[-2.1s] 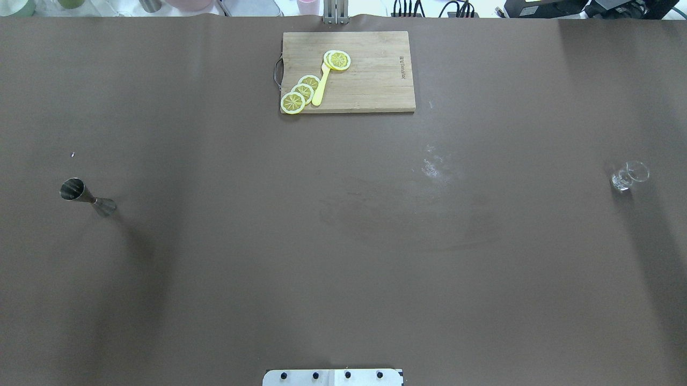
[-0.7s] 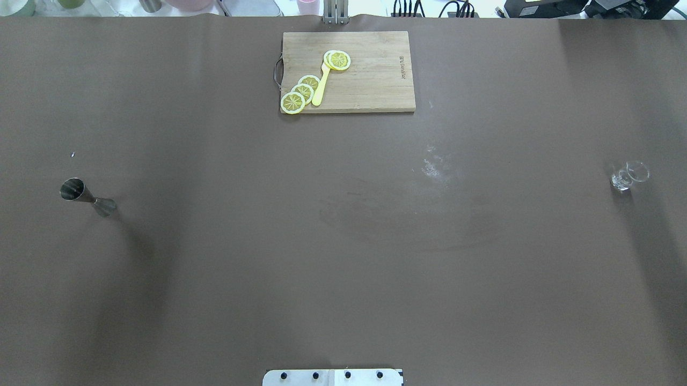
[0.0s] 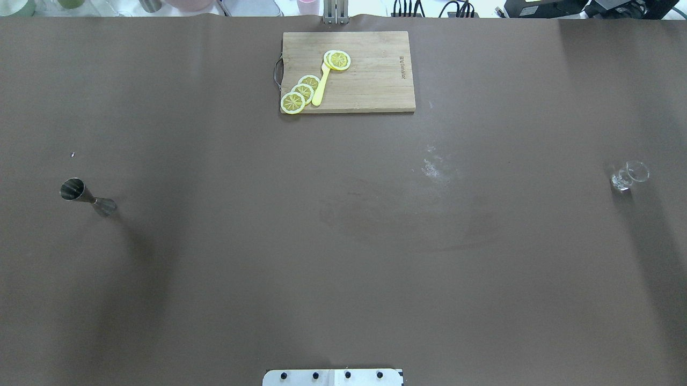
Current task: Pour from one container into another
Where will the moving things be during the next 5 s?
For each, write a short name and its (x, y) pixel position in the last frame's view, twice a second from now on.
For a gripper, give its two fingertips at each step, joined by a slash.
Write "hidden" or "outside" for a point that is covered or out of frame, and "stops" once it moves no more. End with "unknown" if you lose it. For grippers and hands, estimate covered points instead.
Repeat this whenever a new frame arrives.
robot's left gripper: outside outside outside outside outside outside/(15, 89) (4, 109)/(56, 113) (17, 133)/(68, 136) (24, 152)/(72, 152) (39, 168)/(84, 166) (55, 180)/(98, 176)
robot's right gripper: outside outside outside outside outside outside outside (682, 166)/outside (658, 165)/(680, 141) (652, 171)/(675, 150) (631, 162)/(653, 141)

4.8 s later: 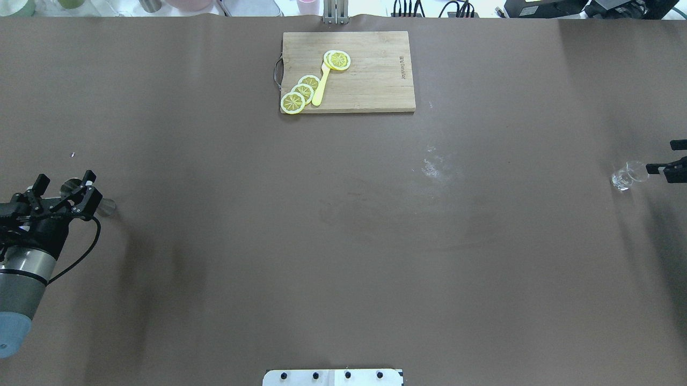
metal jigger: (88, 198) (88, 198) (88, 198) (88, 198) (88, 198) (88, 198) (87, 198) (88, 197) (94, 192) (101, 188) (127, 176)
robot's left gripper: (49, 176)/(92, 172) (61, 184)/(103, 180) (66, 188)/(106, 184) (68, 189)/(107, 186) (74, 193)/(110, 189) (80, 193)/(110, 191) (88, 191)/(102, 189) (91, 190)/(100, 190) (93, 185)/(103, 184) (109, 182)/(118, 183) (136, 175)/(145, 177)
robot's right gripper: (645, 168)/(667, 146) (615, 161)/(636, 141) (618, 168)/(639, 145) (621, 175)/(642, 153) (615, 182)/(635, 160) (618, 188)/(638, 166) (616, 189)/(636, 167) (610, 189)/(630, 167) (610, 189)/(626, 172) (610, 188)/(625, 172) (609, 185)/(620, 173)

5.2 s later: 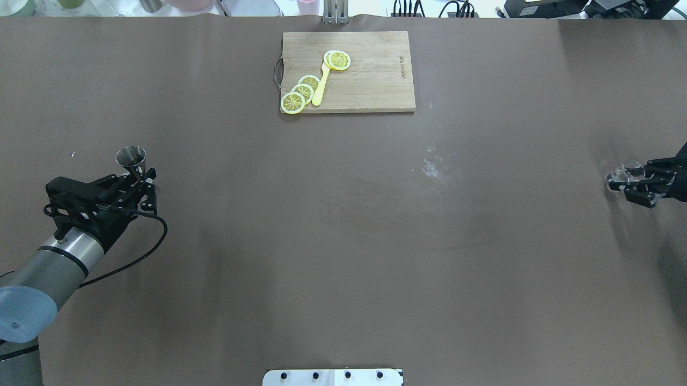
metal jigger: (137, 172) (173, 156) (231, 138) (277, 118) (316, 104) (353, 108) (383, 125) (399, 136) (405, 141) (410, 146) (410, 146)
small clear glass cup: (626, 176) (618, 166) (590, 143) (560, 124) (527, 109) (504, 109) (489, 114) (479, 121) (469, 129) (459, 138) (447, 135)
robot's left gripper: (146, 168)/(156, 171) (185, 151)/(194, 156) (234, 139)/(241, 145) (279, 121)/(284, 129) (316, 112)/(319, 120) (351, 115)/(353, 123) (385, 133)/(387, 142) (404, 145)/(407, 153) (409, 149)/(411, 158) stops
robot's right gripper: (608, 184)/(619, 171) (601, 172)/(610, 159) (575, 157)/(581, 143) (546, 139)/(551, 124) (513, 127)/(520, 112) (492, 127)/(500, 108) (481, 135)/(488, 114) (472, 140)/(478, 120) (468, 154)/(474, 134) (458, 160)/(463, 140) (449, 154)/(454, 134)

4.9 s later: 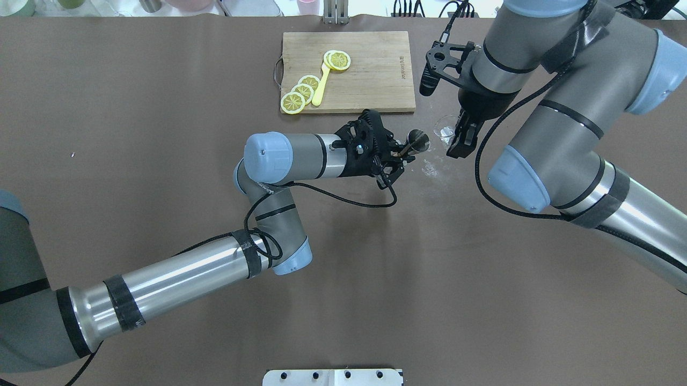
small clear glass cup: (449, 135) (440, 135) (434, 135) (431, 135) hidden hidden hidden hidden hidden hidden hidden

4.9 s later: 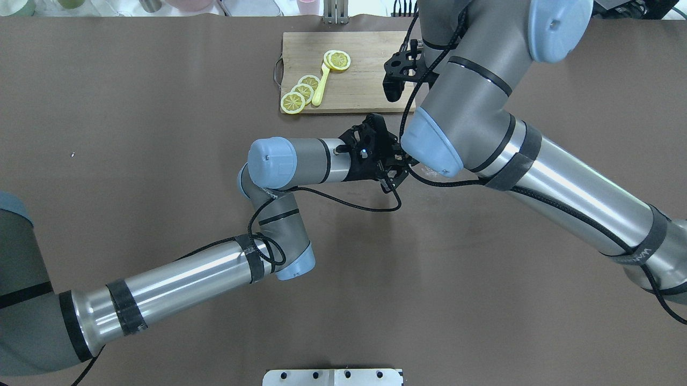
metal jigger: hidden (414, 149) (414, 149) (412, 150) (395, 154) (341, 162) (301, 162) (203, 159) (140, 145) (99, 142) (80, 149)
small clear glass cup: hidden (454, 136) (508, 116) (570, 121) (594, 134) (636, 154) (640, 154) (624, 145) (603, 152) (590, 159) (585, 164)
robot's left gripper: (415, 154)/(418, 162) (415, 154)/(418, 162) (415, 153)/(418, 162) (413, 154)/(415, 163) (389, 157)/(392, 166) (344, 161)/(347, 169) (286, 160)/(290, 169) (206, 156)/(212, 163) (141, 140)/(150, 145) (106, 133)/(115, 136) (86, 143)/(96, 145)
robot's right gripper: (455, 159)/(458, 140) (466, 154)/(468, 134) (511, 134)/(514, 114) (565, 140)/(569, 120) (591, 154)/(593, 135) (621, 166)/(629, 148) (627, 161)/(639, 147) (604, 155)/(616, 142) (584, 161)/(594, 149) (573, 170)/(583, 157) (570, 173)/(580, 160)

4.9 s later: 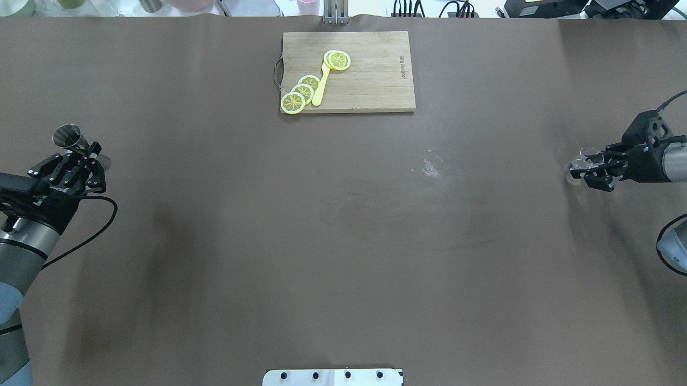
metal jigger: (82, 148) (72, 157) (63, 166) (64, 175) (69, 177) (74, 180) (79, 182) (81, 184) (82, 186) stops
robot's left gripper: (90, 142)/(100, 144) (71, 151)/(81, 152) (71, 161)/(81, 162) (71, 170)/(81, 171) (75, 174)/(85, 175) (82, 175)/(92, 176) (86, 176)/(95, 177) (86, 178)/(95, 178) (87, 178)/(96, 179) (81, 179)/(103, 180) (78, 180)/(106, 182)
robot's right gripper: (570, 172)/(580, 160) (570, 174)/(580, 161) (568, 176)/(578, 163) (568, 178)/(581, 162) (569, 182)/(588, 158) (578, 189)/(597, 164) (604, 206)/(624, 181) (634, 215)/(656, 194) (665, 214)/outside outside outside

